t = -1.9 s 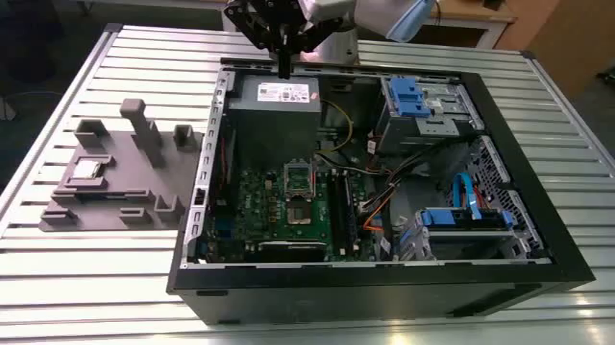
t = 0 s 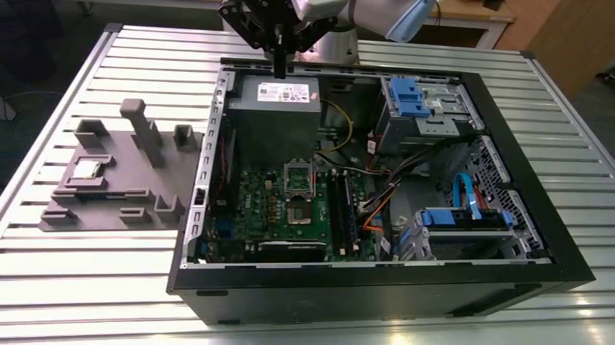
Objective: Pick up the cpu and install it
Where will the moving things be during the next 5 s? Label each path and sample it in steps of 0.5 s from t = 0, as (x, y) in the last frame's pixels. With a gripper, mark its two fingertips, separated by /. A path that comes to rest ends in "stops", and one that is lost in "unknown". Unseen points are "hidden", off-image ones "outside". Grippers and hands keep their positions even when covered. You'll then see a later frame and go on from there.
gripper: (282, 78)/(281, 78) (281, 78)/(281, 78) (281, 78)/(281, 78) (279, 78)/(279, 78) (277, 78)/(277, 78) (276, 78)/(275, 77) (274, 78)/(274, 77) (274, 77)/(273, 77) (270, 78)/(270, 78) stops

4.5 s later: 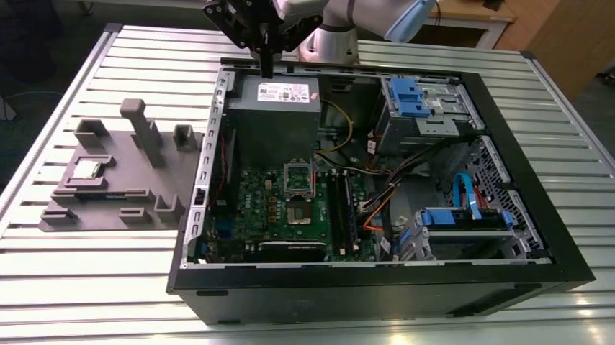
gripper: (269, 78)/(269, 78) (268, 78)/(267, 78) (266, 78)/(266, 78) (266, 78)/(265, 78) (265, 78)/(265, 78) (264, 78)/(264, 78) (264, 78)/(264, 78) (261, 79)/(261, 79) (260, 79)/(260, 79) (257, 79)/(257, 79) (253, 78)/(253, 78)

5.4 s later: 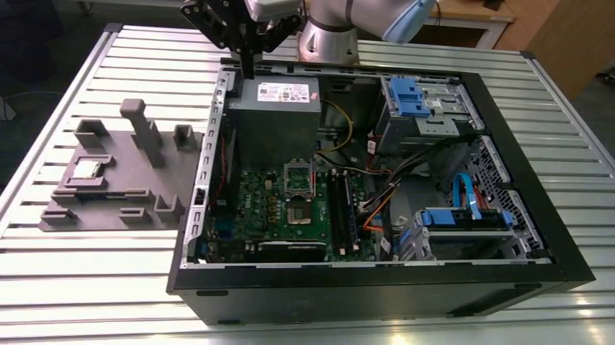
gripper: (251, 78)/(251, 78) (251, 78)/(251, 78) (250, 78)/(250, 78) (246, 78)/(246, 78) (243, 78)/(243, 78) (241, 78)/(241, 78) (240, 78)/(240, 78) (238, 78)/(237, 78) (234, 79)/(234, 79) (231, 79)/(230, 79) (228, 79)/(228, 79)

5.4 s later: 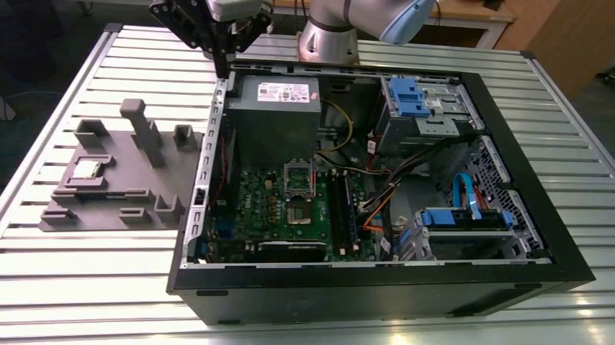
gripper: (226, 79)/(226, 79) (224, 79)/(224, 79) (223, 79)/(222, 79) (221, 79)/(220, 79) (219, 79)/(219, 79) (218, 79)/(218, 79) (217, 79)/(217, 79) stops

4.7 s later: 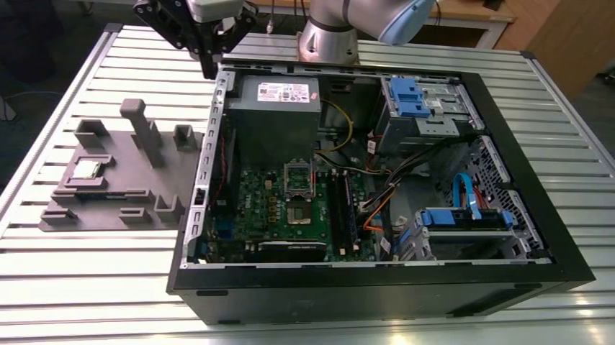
gripper: (213, 80)/(213, 80) (212, 80)/(212, 80) (211, 80)/(211, 80) (210, 80)/(210, 80) (209, 80)/(209, 80) (208, 80)/(208, 80) (206, 80)/(206, 80) (201, 80)/(201, 80) (198, 79)/(198, 79) (195, 79)/(195, 79) (187, 79)/(187, 79)

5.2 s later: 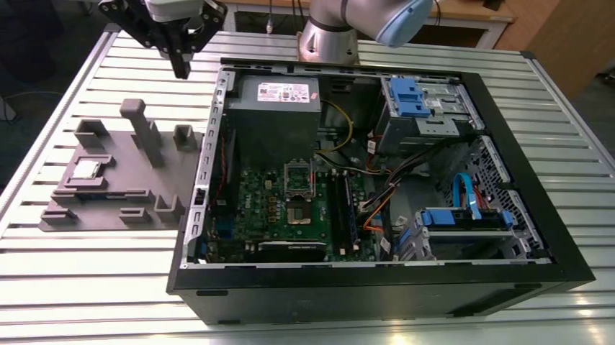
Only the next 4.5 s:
gripper: (185, 80)/(185, 80) (184, 80)/(183, 80) (183, 80)/(182, 80) (178, 80)/(178, 80) (171, 80)/(171, 80) (166, 80)/(166, 80) (162, 80)/(162, 80) (155, 80)/(154, 80) stops

